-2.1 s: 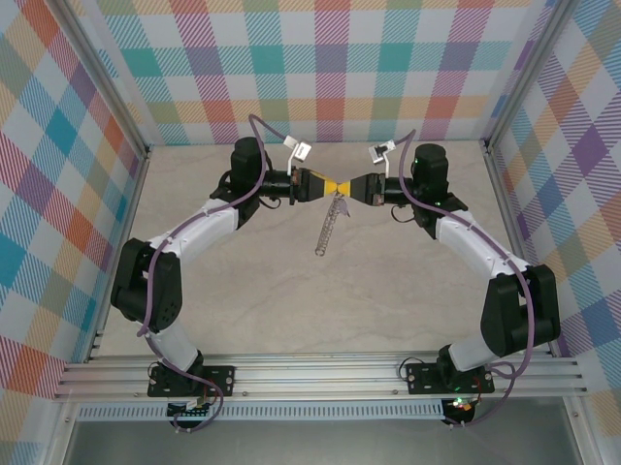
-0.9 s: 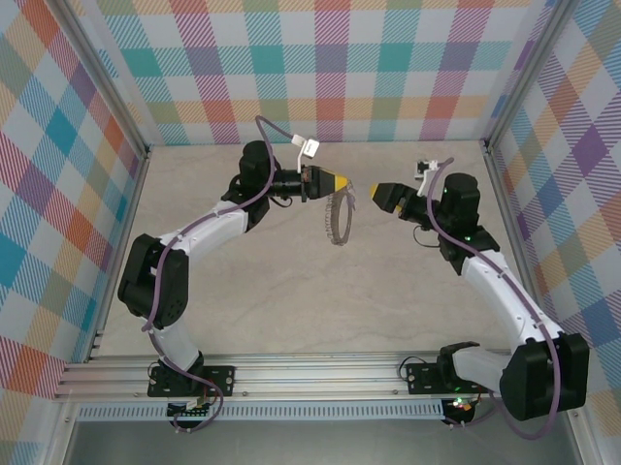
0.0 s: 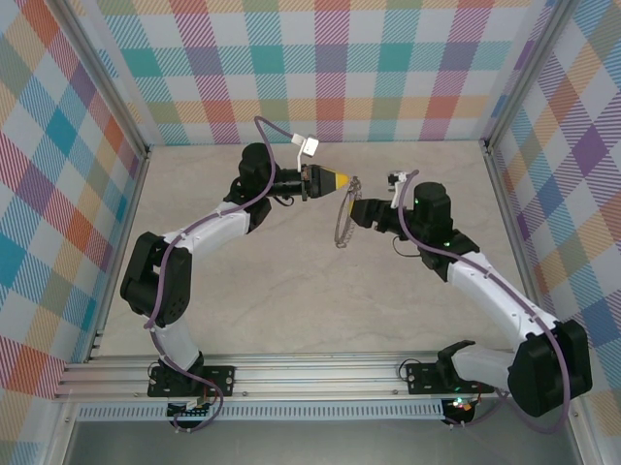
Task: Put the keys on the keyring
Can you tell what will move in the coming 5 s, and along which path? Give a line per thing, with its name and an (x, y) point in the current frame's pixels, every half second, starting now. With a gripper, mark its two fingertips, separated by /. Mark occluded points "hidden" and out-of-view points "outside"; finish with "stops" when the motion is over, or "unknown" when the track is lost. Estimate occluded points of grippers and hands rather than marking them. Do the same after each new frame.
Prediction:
metal keyring plate with rings: (348, 212) (348, 213) (341, 213) (319, 205) (334, 212) (354, 218) (354, 206) (356, 210) (355, 206) (353, 208) (351, 214)
robot's right gripper: (349, 205)/(363, 205) (347, 201)/(353, 201) (346, 202)/(346, 202) (337, 202)/(337, 202) (328, 205)/(336, 203) (367, 207)/(381, 203) (366, 192)/(374, 194) (361, 183)/(367, 185) (358, 180)/(362, 181) stops

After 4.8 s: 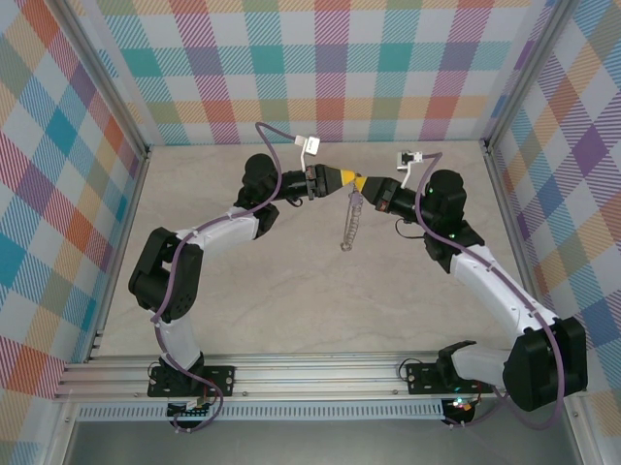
metal keyring plate with rings: (352, 212) (350, 218) (348, 224) (345, 230) (348, 230) (345, 229) (345, 230) (348, 225) (352, 219) (356, 213) (351, 213)
key with purple tag: (356, 199) (354, 206) (353, 213) (351, 220) (351, 218) (350, 218) (352, 216) (355, 211) (358, 207) (361, 204) (356, 204)
robot's left gripper: (354, 176)/(354, 176) (343, 179)/(345, 182) (337, 187)/(338, 192) (345, 194)/(346, 198) (352, 202)/(352, 205) (352, 200)/(353, 204) (353, 200)/(353, 200) (354, 195)/(354, 195) (352, 193)/(352, 193) (356, 178)/(356, 178) (362, 192)/(362, 192)
robot's right gripper: (357, 181)/(357, 181) (360, 180)/(360, 180) (356, 198)/(356, 198) (354, 203)/(354, 203) (353, 200)/(353, 200) (353, 199)/(353, 199) (354, 198)/(354, 198) (357, 195)/(365, 191) (374, 211)/(394, 210) (380, 225)/(405, 232) (375, 229)/(396, 244)

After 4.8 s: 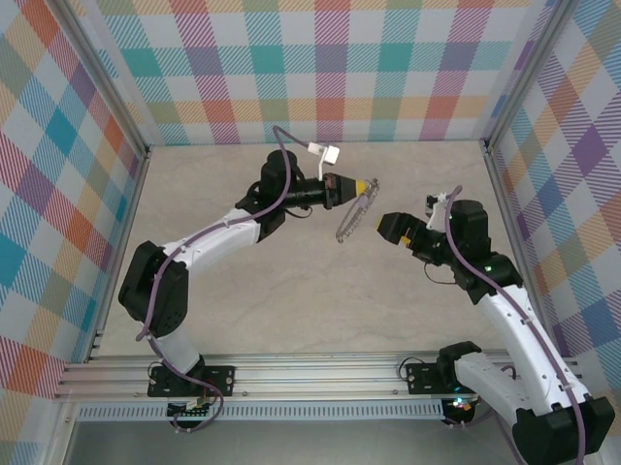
metal keyring plate with rings: (358, 209) (340, 220) (340, 223) (350, 215) (355, 210) (353, 208) (347, 206) (349, 207) (361, 206) (362, 214) (347, 205)
key with purple tag: (363, 202) (346, 207) (341, 207) (351, 200) (356, 197) (355, 196) (352, 195) (351, 195) (349, 197) (350, 203) (348, 199)
robot's left gripper: (364, 186)/(365, 186) (344, 198)/(345, 199) (338, 196)/(338, 196) (355, 185)/(355, 185) (353, 178)/(353, 178) (354, 175)/(354, 175) (354, 176)/(354, 176) (353, 176)/(353, 176) (350, 178)/(350, 179) (349, 183)/(349, 183) (346, 180)/(346, 180)
robot's right gripper: (379, 223)/(401, 237) (380, 230)/(399, 243) (381, 219)/(399, 230) (375, 208)/(389, 208) (359, 216)/(372, 209) (351, 206)/(364, 197) (345, 199)/(356, 190) (350, 194)/(351, 194) (354, 199)/(354, 199) (354, 206)/(355, 206) (358, 210)/(368, 203)

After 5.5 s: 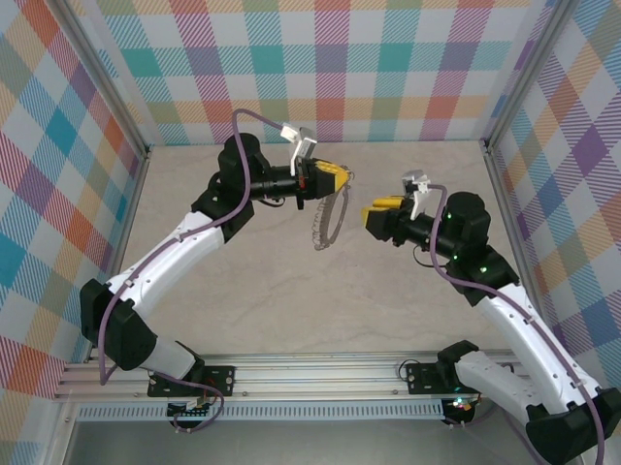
metal keyring plate with rings: (332, 209) (341, 211) (337, 211) (341, 209) (342, 208) (342, 206) (344, 214) (342, 219) stops
robot's left gripper: (345, 175)/(345, 175) (345, 177)/(345, 177) (345, 177)/(345, 177) (345, 177)/(345, 177) (344, 176)/(344, 177) (343, 178)/(343, 178) (340, 182)/(340, 183) stops
robot's right gripper: (362, 210)/(373, 203) (352, 205)/(362, 198) (346, 204)/(354, 197) (344, 202)/(352, 195) (346, 199)/(346, 199) (351, 202)/(351, 202) (348, 199)/(348, 198) (352, 190)/(352, 190) (351, 190)/(351, 190) (349, 198)/(349, 197) (344, 199)/(344, 199)

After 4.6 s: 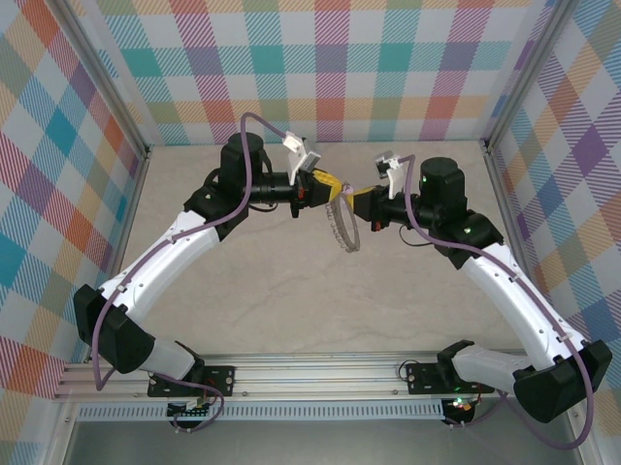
metal keyring plate with rings: (343, 217) (339, 222) (335, 221) (336, 220) (337, 219) (338, 218) (337, 216) (334, 212) (318, 204) (302, 195) (297, 219)
key with purple tag: (348, 190) (345, 191) (340, 204) (343, 197) (347, 191) (349, 185) (348, 185) (343, 190) (325, 190) (316, 188) (310, 238)
robot's left gripper: (339, 186)/(339, 186) (339, 185)/(339, 185) (339, 185)/(339, 185) (339, 185)/(339, 185) (338, 186)/(339, 186) (338, 187)/(338, 187) (336, 183)/(338, 186) (317, 176)/(324, 184) (271, 173)/(283, 177) (257, 170)/(269, 173) (257, 178)/(269, 180)
robot's right gripper: (348, 198)/(348, 198) (343, 200)/(343, 200) (341, 207)/(341, 206) (345, 204)/(345, 204) (348, 196)/(348, 196) (350, 192)/(350, 192) (349, 190)/(349, 190) (345, 200)/(345, 200) (328, 199)/(328, 199) (313, 178)/(313, 178) (312, 242)/(312, 242)

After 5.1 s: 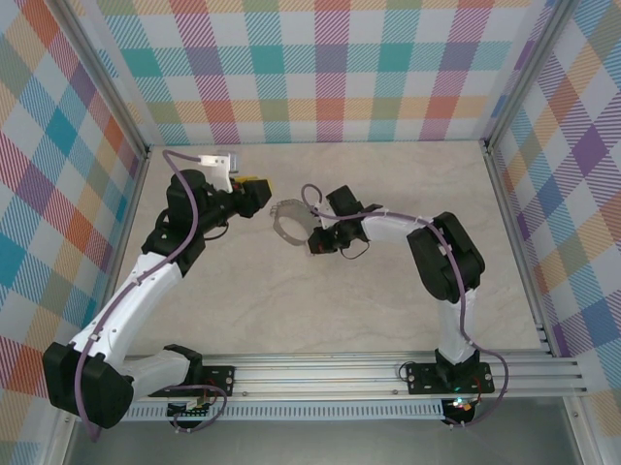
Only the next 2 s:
key with purple tag: (310, 250) (307, 261) stops
robot's left gripper: (257, 179)/(269, 181) (255, 190)/(270, 191) (222, 199)/(254, 200) (195, 228)/(231, 226) (191, 232)/(224, 227)
robot's right gripper: (310, 250)/(310, 250) (298, 263)/(322, 260) (371, 208)/(406, 209) (428, 223)/(464, 233) (428, 220)/(462, 227)

